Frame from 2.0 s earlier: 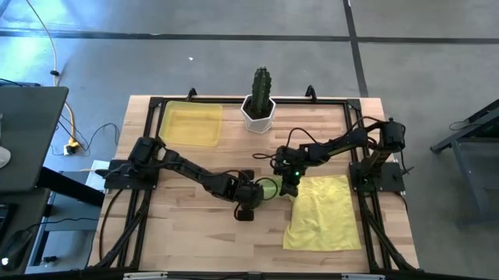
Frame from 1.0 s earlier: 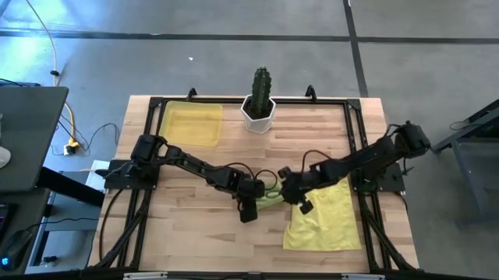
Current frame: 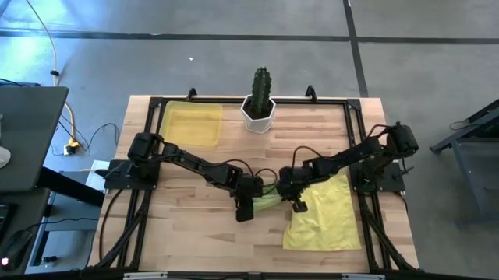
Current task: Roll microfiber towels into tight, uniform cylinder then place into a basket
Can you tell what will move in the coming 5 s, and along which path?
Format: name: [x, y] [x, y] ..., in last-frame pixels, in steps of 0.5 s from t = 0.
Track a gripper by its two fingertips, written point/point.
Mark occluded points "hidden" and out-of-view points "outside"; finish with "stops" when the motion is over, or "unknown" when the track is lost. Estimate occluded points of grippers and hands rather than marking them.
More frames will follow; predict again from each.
robot's right gripper: [281, 200]/[281, 200] [281, 193]/[281, 193] [281, 190]/[281, 189] [280, 189]/[280, 189] [282, 194]/[279, 188] [287, 185]/[285, 178] [274, 189]/[272, 182] [283, 185]/[282, 178] [276, 197]/[273, 189] [276, 197]/[273, 186] [275, 192]/[275, 189]

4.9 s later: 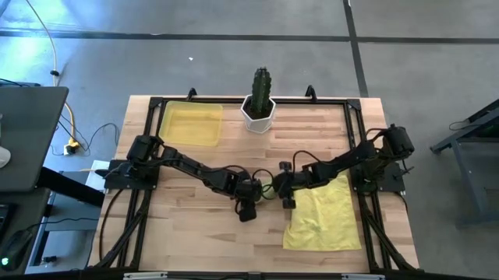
green microfiber towel: [270, 192] [270, 192] [271, 191] [271, 191] [267, 188] [242, 140] [218, 120] [206, 116] [205, 120] [207, 122] [209, 123]
robot's left gripper: [253, 199]/[254, 206] [256, 191]/[256, 200] [267, 191]/[266, 201] [264, 192]/[264, 197] [258, 189]/[258, 190] [234, 148]/[234, 148] [203, 117]/[203, 117] [196, 115]/[196, 115] [200, 120]/[201, 120] [207, 123]/[207, 124] [209, 125]/[210, 126]
robot's right gripper: [275, 192]/[275, 188] [276, 196]/[276, 195] [276, 194]/[276, 193] [275, 194]/[275, 192] [287, 183]/[287, 177] [292, 170]/[293, 164] [294, 165]/[295, 159] stops

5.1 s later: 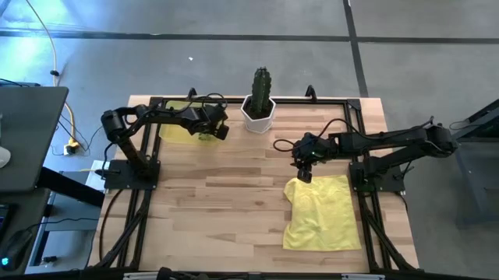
yellow microfiber towel: [321, 213] [321, 213] [321, 213] [321, 213] [317, 214] [298, 205] [288, 198] [283, 192] [283, 191] [281, 190] [277, 188]
robot's left gripper: [209, 126]/[211, 126] [208, 121]/[214, 125] [227, 126]/[232, 131] [255, 167]/[257, 175] [261, 196]/[261, 206] [260, 198]/[260, 208] [262, 195]/[263, 204] [260, 193]/[261, 201] [250, 195]/[249, 204] [247, 196]/[247, 204] [237, 212]/[236, 220]
robot's right gripper: [290, 164]/[292, 158] [291, 164]/[292, 158] [307, 182]/[309, 177] [322, 202]/[324, 196] [317, 207]/[320, 202] [285, 194]/[286, 188] [301, 213]/[302, 207] [288, 184]/[289, 177] [285, 199]/[286, 193] [288, 198]/[290, 192] [285, 184]/[286, 178]

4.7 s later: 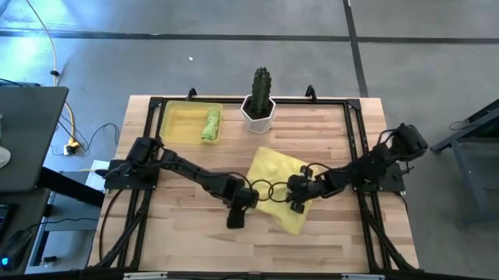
yellow microfiber towel: [279, 189] [275, 188] [272, 187] [272, 187] [272, 187] [272, 188] [269, 193] [266, 199] [265, 196] [266, 191] [267, 187]
robot's left gripper: [241, 207]/[241, 214] [238, 213]/[237, 221] [243, 215]/[242, 223] [240, 211]/[236, 219] [239, 212]/[236, 221] [239, 213]/[237, 220] [238, 219]/[237, 219] [234, 231]/[234, 231] [237, 206]/[237, 206] [237, 186]/[237, 187] [244, 180]/[244, 180]
robot's right gripper: [286, 193]/[288, 187] [283, 184]/[284, 177] [291, 210]/[291, 203] [297, 223]/[296, 216] [294, 225]/[294, 218] [295, 226]/[294, 219] [294, 224]/[294, 224] [291, 228]/[291, 228] [291, 200]/[291, 200] [291, 186]/[291, 186] [290, 181]/[290, 181]

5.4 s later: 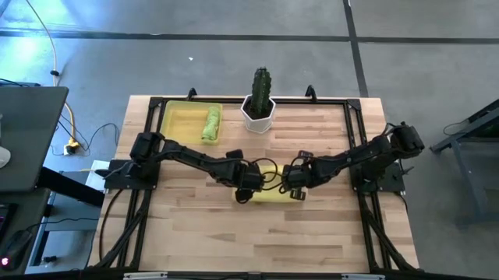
robot's left gripper: [244, 173]/[244, 173] [245, 169]/[245, 169] [244, 172]/[244, 172] [244, 173]/[244, 173] [239, 172]/[239, 172] [234, 164]/[235, 169] [246, 186]/[246, 191] [243, 190]/[244, 194] [238, 173]/[239, 177] [239, 162]/[239, 166] [261, 194]/[261, 198]
robot's right gripper: [293, 175]/[293, 175] [296, 170]/[296, 170] [294, 171]/[295, 166] [292, 179]/[293, 173] [290, 181]/[290, 175] [289, 181]/[289, 175] [296, 173]/[296, 167] [297, 175]/[297, 169] [293, 188]/[294, 182] [290, 200]/[290, 193] [286, 183]/[284, 177]

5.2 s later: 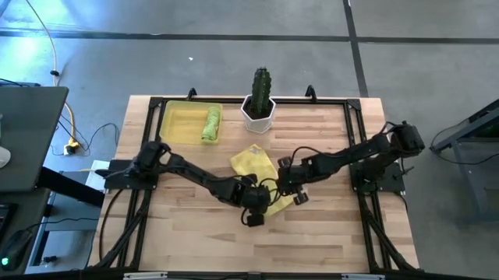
yellow microfiber towel: [263, 180] [256, 180] [250, 181] stops
robot's left gripper: [262, 199]/[263, 203] [243, 200]/[242, 205] [232, 208]/[231, 212] [219, 194]/[218, 199] [229, 191]/[228, 196] [231, 197]/[230, 204] [232, 197]/[231, 205] [237, 205]/[234, 212] [241, 211]/[238, 217] stops
robot's right gripper: [282, 188]/[279, 182] [274, 196]/[272, 190] [278, 200]/[275, 194] [288, 191]/[286, 184] [280, 194]/[278, 188] [272, 193]/[271, 186] [274, 198]/[272, 191] [273, 206]/[270, 200] [273, 212]/[270, 206] stops

